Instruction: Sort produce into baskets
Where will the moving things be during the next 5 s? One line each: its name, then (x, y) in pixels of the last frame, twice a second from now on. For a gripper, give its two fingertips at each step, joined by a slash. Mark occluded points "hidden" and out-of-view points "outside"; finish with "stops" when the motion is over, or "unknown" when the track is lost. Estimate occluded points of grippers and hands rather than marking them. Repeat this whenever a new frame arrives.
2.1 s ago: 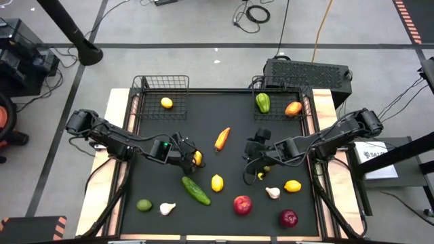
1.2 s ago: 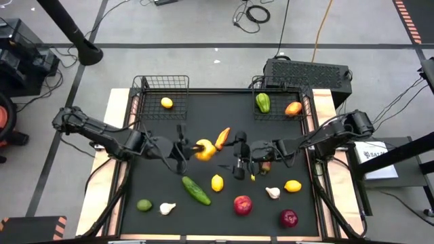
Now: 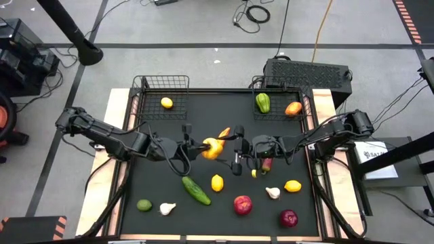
yellow bell pepper: (212, 148) (212, 153) (212, 153) (211, 152) (210, 152) (209, 151) (210, 154) (216, 169) (219, 179) stops
yellow lemon: (217, 183) (217, 183) (217, 183) (217, 183) (217, 183) (217, 183) (217, 183) (216, 189) (215, 197) stops
left gripper: (210, 146)/(208, 150) (212, 150)/(210, 154) (212, 150)/(210, 153) (212, 149)/(210, 153) (212, 149)/(210, 153) (211, 148)/(209, 152) (211, 147)/(208, 152) (205, 151)/(200, 158) (198, 158)/(191, 168) (200, 165)/(193, 176) (202, 171)/(194, 184)
right gripper: (216, 139)/(214, 159) (216, 143)/(215, 162) (216, 143)/(215, 161) (216, 144)/(215, 160) (216, 145)/(215, 158) (216, 146)/(215, 157) (216, 146)/(215, 156) (219, 150)/(218, 160) (224, 156)/(223, 167) (223, 164)/(221, 178) (222, 172)/(218, 188)

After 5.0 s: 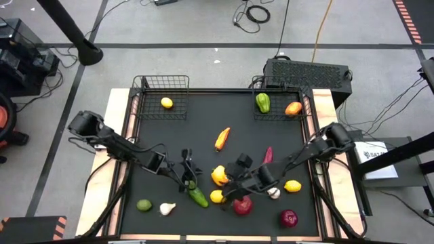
yellow bell pepper: (220, 176) (220, 177) (220, 177) (221, 178) (222, 176) (222, 169) (253, 129) (283, 90) (291, 90) (291, 94) (285, 99)
left gripper: (202, 171)/(194, 184) (203, 172)/(195, 184) (204, 172)/(197, 185) (205, 172)/(197, 185) (205, 169)/(196, 182) (203, 163)/(195, 176) stops
right gripper: (222, 172)/(218, 188) (220, 171)/(215, 187) (218, 170)/(213, 186) (218, 170)/(214, 186) (219, 169)/(215, 184) (221, 161)/(215, 176) (249, 127)/(253, 134) (276, 92)/(291, 93) (284, 90)/(298, 93) (284, 91)/(300, 96) (277, 102)/(297, 101)

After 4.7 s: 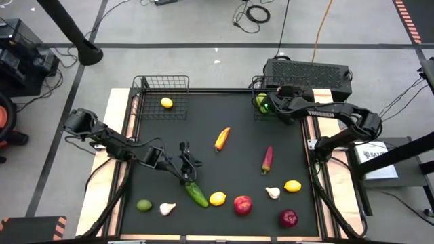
left gripper: (202, 163)/(195, 176) (202, 163)/(195, 176) (198, 156)/(190, 167) (204, 142)/(204, 153) (210, 137)/(216, 149) (214, 140)/(222, 148) (216, 142)/(222, 147) (216, 142)/(222, 147) (218, 142)/(223, 147) (219, 141)/(223, 146) (218, 139)/(221, 144)
right gripper: (279, 94)/(297, 98) (276, 107)/(298, 103) (264, 123)/(284, 122) (261, 124)/(257, 136) (260, 124)/(247, 141) (260, 124)/(247, 141) (260, 124)/(247, 141) (260, 124)/(247, 141) (259, 124)/(247, 141) (258, 126)/(246, 143) (255, 131)/(245, 149)

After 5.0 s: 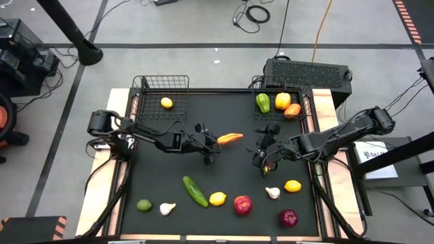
long orange pepper: (229, 138) (229, 146) (229, 147) (229, 147) (229, 147) (229, 146) (230, 143) (251, 115) (267, 99) (269, 103) (272, 107)
left gripper: (218, 139)/(221, 144) (218, 144)/(218, 150) (219, 145)/(219, 151) (219, 145)/(219, 151) (219, 145)/(219, 151) (218, 143)/(218, 152) (212, 138)/(214, 151) (202, 133)/(204, 147) (197, 131)/(200, 145) stops
right gripper: (255, 131)/(245, 149) (250, 135)/(241, 152) (241, 138)/(235, 156) (237, 140)/(233, 155) (236, 143)/(234, 151) (236, 143)/(235, 150) (237, 141)/(235, 147) (259, 116)/(255, 121) (275, 101)/(268, 106) (277, 101)/(268, 106) (279, 102)/(268, 107)

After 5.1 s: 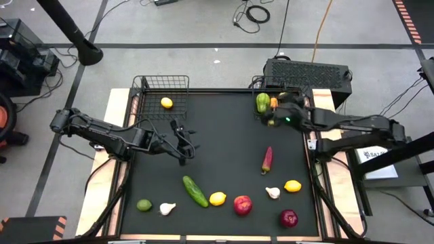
long red pepper: (267, 160) (267, 160) (267, 160) (267, 160) hidden hidden hidden hidden (271, 83) hidden (275, 107)
left gripper: (197, 131)/(200, 146) (197, 137)/(200, 151) stops
right gripper: (279, 102)/(268, 107) (276, 126)/(264, 132) (274, 147)/(262, 153) (275, 154)/(261, 155) (274, 156)/(262, 156) (272, 157)/(263, 157) (273, 136)/(264, 137) (274, 109)/(266, 111) (275, 83)/(267, 85) (278, 93)/(270, 95) (280, 99)/(270, 100)

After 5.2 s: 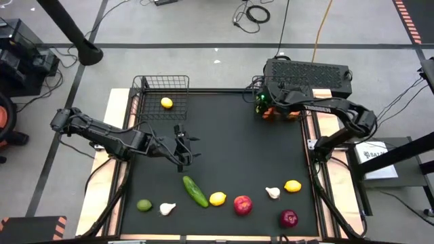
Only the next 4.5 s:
left gripper: (200, 139)/(201, 154) (200, 139)/(201, 154) (198, 145)/(198, 159) (191, 163)/(188, 177) (192, 170)/(186, 184) (193, 177)/(183, 190) (193, 182)/(182, 194) (191, 184)/(182, 194) (189, 185)/(183, 194) (189, 176)/(185, 185)
right gripper: (280, 101)/(270, 102) (278, 100)/(264, 104) (259, 126)/(249, 137) (241, 150)/(237, 163) (237, 153)/(234, 166) (233, 155)/(230, 169) (230, 157)/(228, 170) (230, 157)/(228, 170) (230, 157)/(228, 171) (223, 160)/(221, 177)

